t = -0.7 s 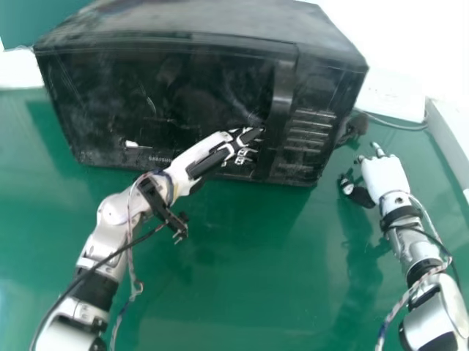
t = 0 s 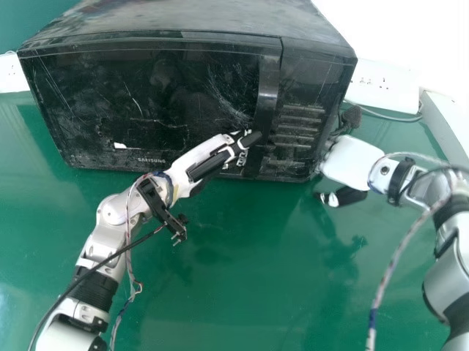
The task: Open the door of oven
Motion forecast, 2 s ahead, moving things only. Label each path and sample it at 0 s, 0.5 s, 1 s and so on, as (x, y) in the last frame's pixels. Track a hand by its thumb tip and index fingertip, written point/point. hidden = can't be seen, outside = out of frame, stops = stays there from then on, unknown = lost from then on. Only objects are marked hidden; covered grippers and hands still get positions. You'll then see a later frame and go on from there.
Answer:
right hand: (314, 195)/(312, 174) (345, 254)/(332, 226) (350, 275)/(344, 246) (356, 280)/(347, 250) (351, 273)/(352, 252)

